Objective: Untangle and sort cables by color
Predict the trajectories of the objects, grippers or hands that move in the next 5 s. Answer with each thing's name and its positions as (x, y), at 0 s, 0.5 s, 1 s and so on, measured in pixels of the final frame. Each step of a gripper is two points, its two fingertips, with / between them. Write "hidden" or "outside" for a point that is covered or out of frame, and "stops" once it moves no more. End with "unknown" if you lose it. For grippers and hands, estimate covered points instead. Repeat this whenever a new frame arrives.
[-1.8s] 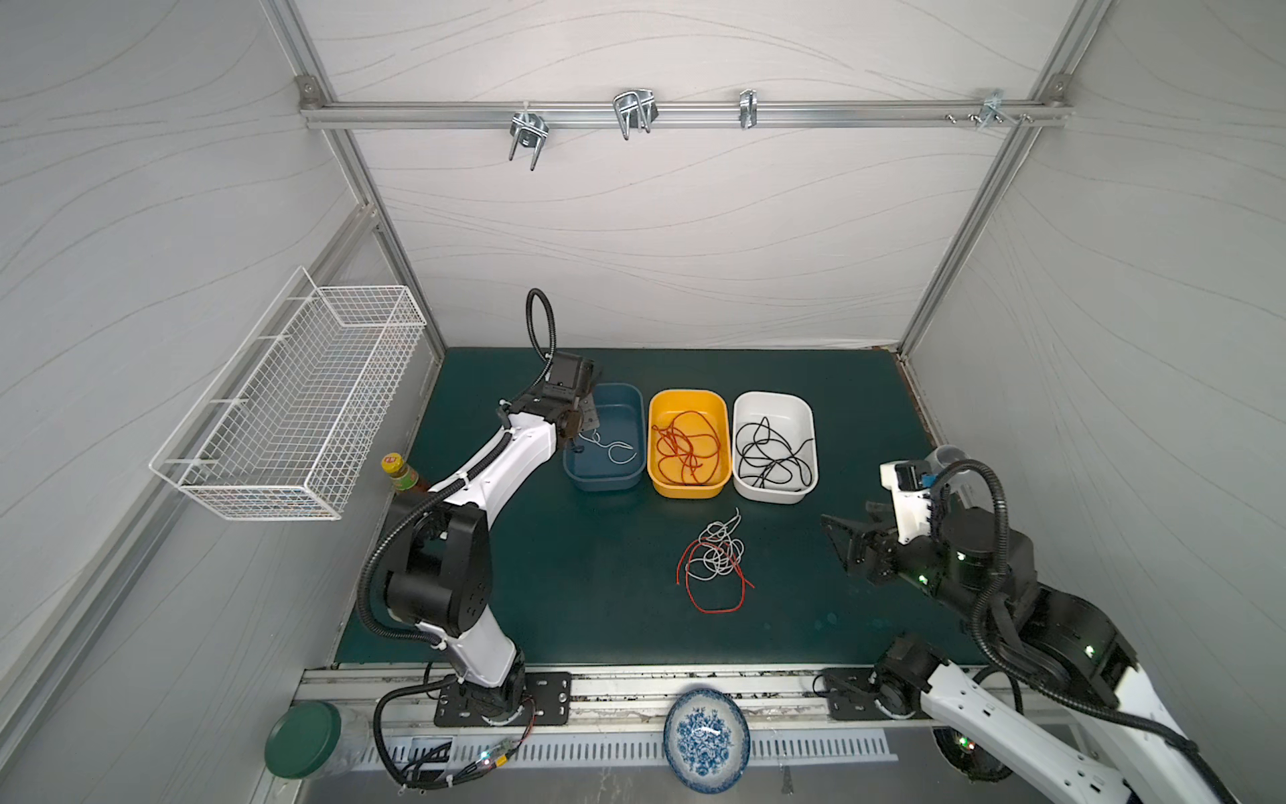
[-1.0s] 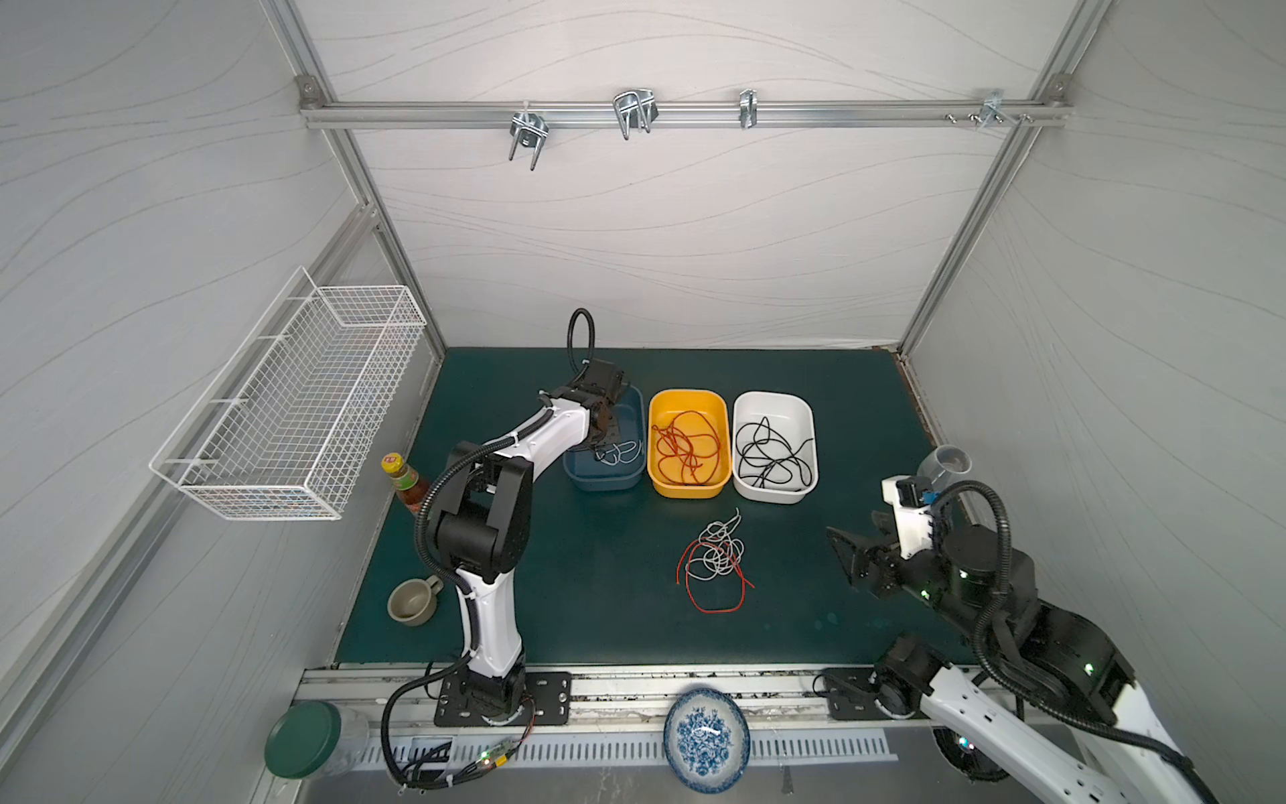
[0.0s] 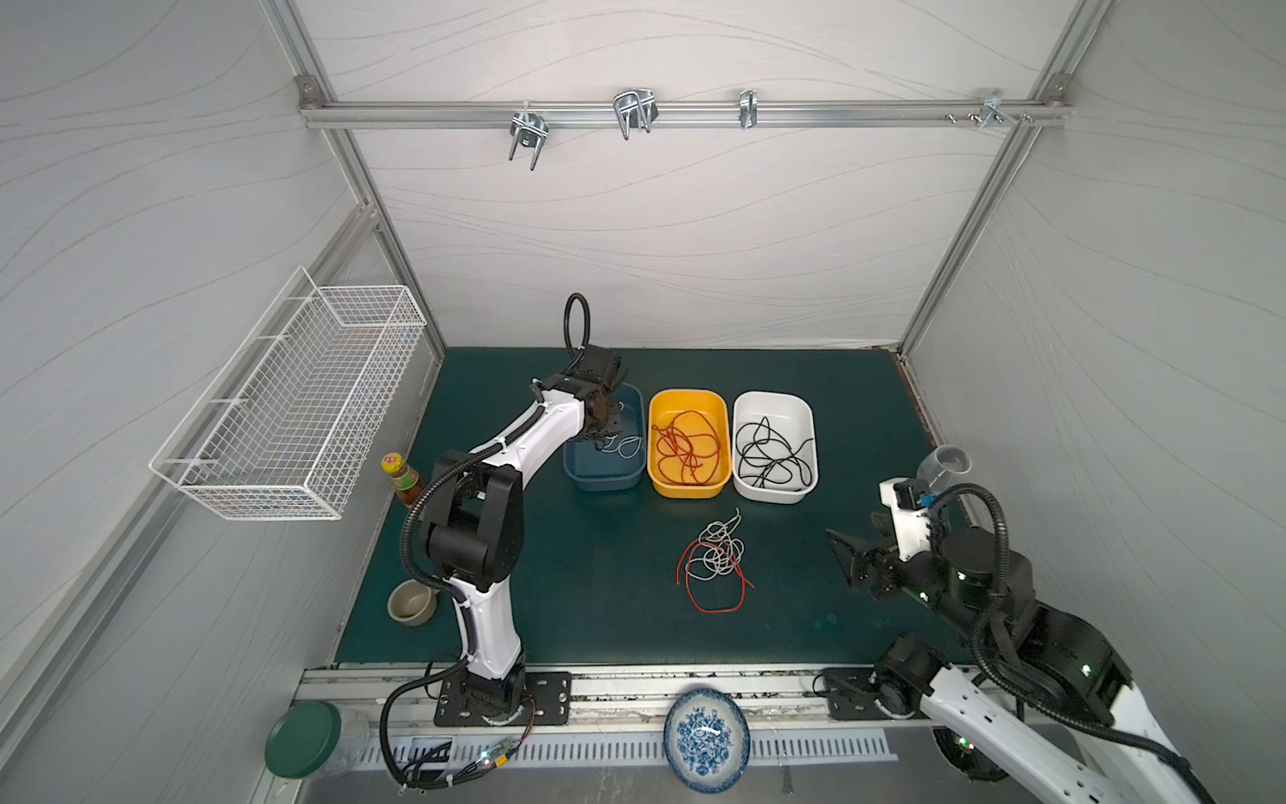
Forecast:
white cable: (713, 549) (713, 549) (713, 549) (713, 549) (713, 549) (713, 549) (713, 549) (713, 549) (713, 549) (709, 534) (697, 496)
red cable: (713, 575) (713, 575) (713, 575) (713, 575) (713, 575) (713, 575) (713, 575) (713, 575) (713, 575) (709, 562) (697, 531)
left gripper: (607, 428)/(619, 434) (598, 414)/(608, 422) (602, 414)/(611, 425) (599, 418)/(607, 438) (583, 476)/(589, 500) stops
right gripper: (826, 531)/(844, 571) (826, 529)/(846, 571) (813, 530)/(831, 567) (776, 533)/(794, 563) (729, 541)/(739, 567) (721, 523)/(727, 541) (721, 524)/(727, 541) (720, 525)/(726, 542) (719, 527)/(725, 543) (714, 518)/(718, 524) (701, 486)/(703, 492)

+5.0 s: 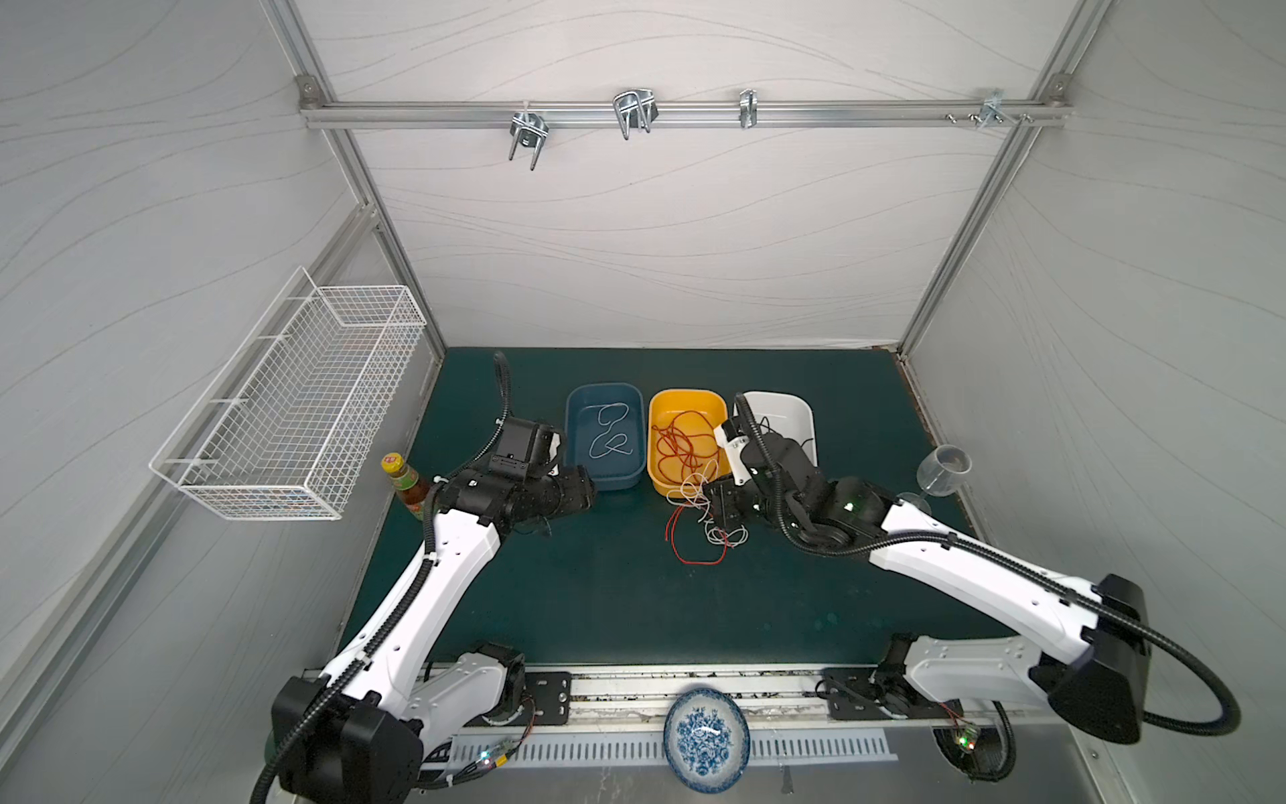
white cable: (697, 496) (693, 466) (684, 485) (655, 464) (619, 440) (611, 440) (619, 450) stops
left gripper: (587, 476)/(593, 500) (589, 476)/(595, 500) (591, 474)/(597, 499) (561, 472)/(571, 500) (551, 472)/(561, 500) stops
right gripper: (701, 486)/(703, 492) (702, 462)/(704, 468) (694, 462)/(696, 468) (661, 438)/(663, 444) (625, 419)/(627, 425) (617, 416)/(619, 422) (621, 436)/(623, 442) (609, 442)/(615, 456) (602, 426)/(611, 445) (611, 427)/(623, 449) (674, 496)/(685, 518)

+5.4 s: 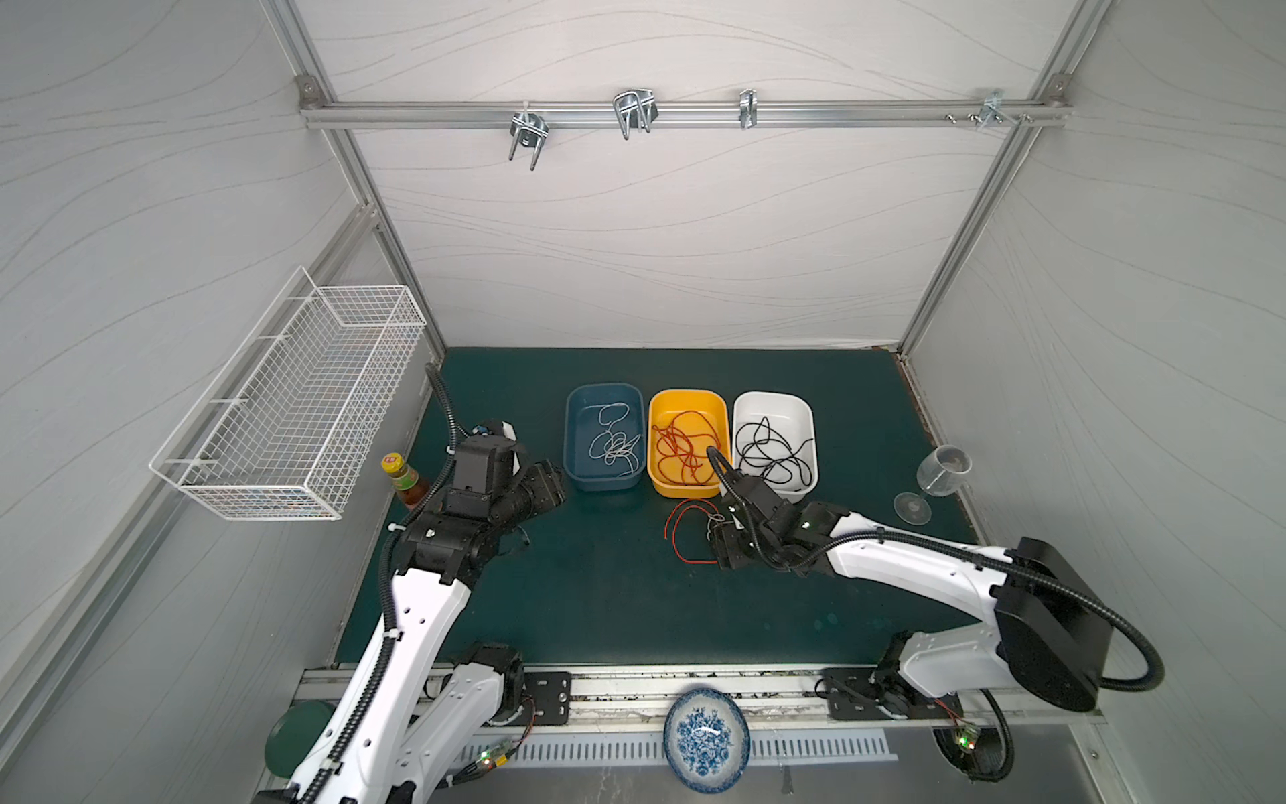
red cable: (695, 533) (695, 533) (695, 533) (695, 533) (689, 539) (692, 538) (695, 521) (695, 490) (695, 459) (695, 428) (690, 433)
right gripper: (709, 533)/(717, 557) (708, 542)/(715, 563) (706, 547)/(712, 567) (709, 550)/(713, 565) (716, 556)/(718, 563) (723, 551)/(725, 557) (721, 527)/(723, 533) (721, 494)/(723, 500) (721, 461)/(723, 467) (721, 428)/(723, 434) (705, 426)/(707, 432)

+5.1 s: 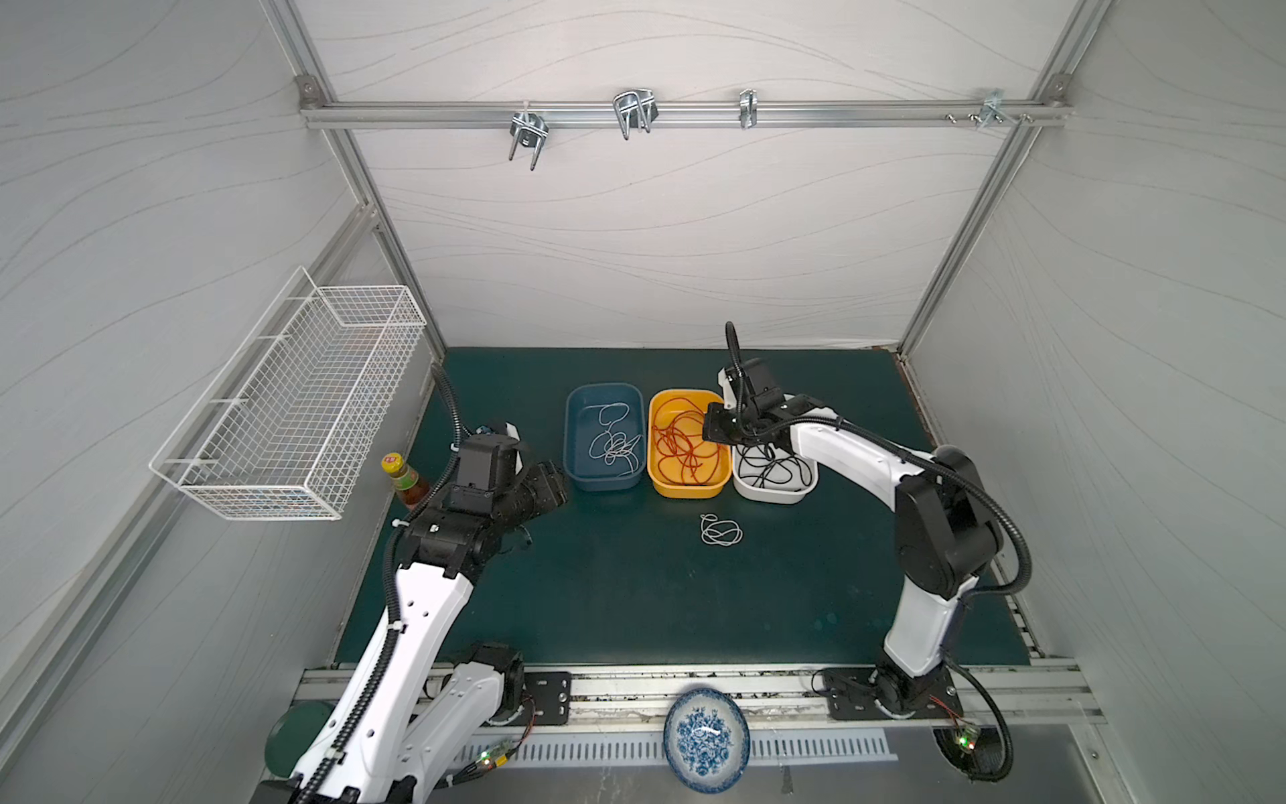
white cable: (719, 531) (719, 531) (719, 531) (719, 531) (719, 531) (719, 531) (719, 531) (705, 523) (684, 492) (625, 457) (618, 455)
right gripper: (703, 426)/(705, 432) (707, 437)/(709, 446) (708, 436)/(712, 452) (704, 453)/(713, 474) (701, 507)/(711, 529) (699, 518)/(708, 538) (699, 522)/(705, 537) (697, 510)/(700, 516) (690, 473)/(692, 479) (633, 435)/(635, 441) (625, 434)/(627, 440)

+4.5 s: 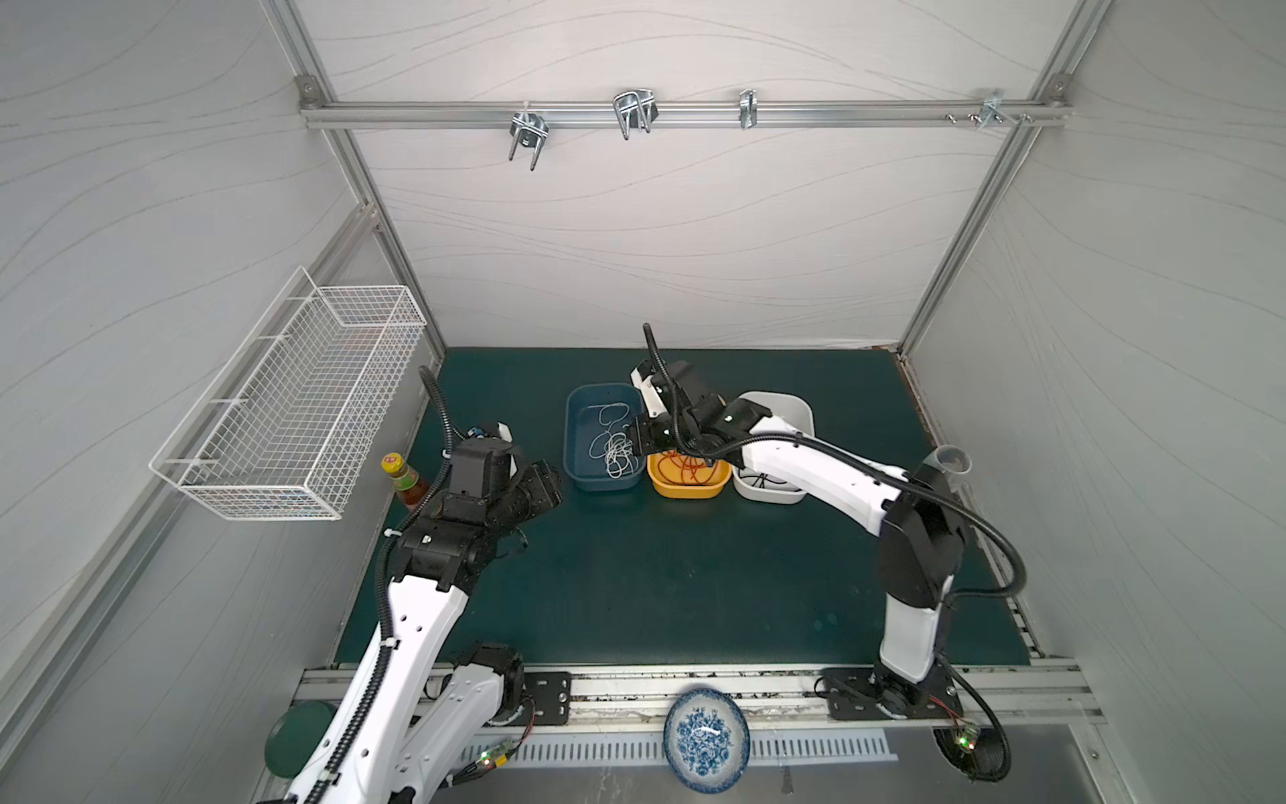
right gripper: (629, 432)/(631, 438) (625, 434)/(627, 440) (621, 436)/(623, 442) (619, 434)/(623, 442) (615, 428)/(623, 446) (618, 395)/(630, 416) (699, 428)/(715, 460) (813, 460)/(816, 499) (834, 455)/(833, 487) (827, 455)/(825, 481) (826, 455)/(824, 479)

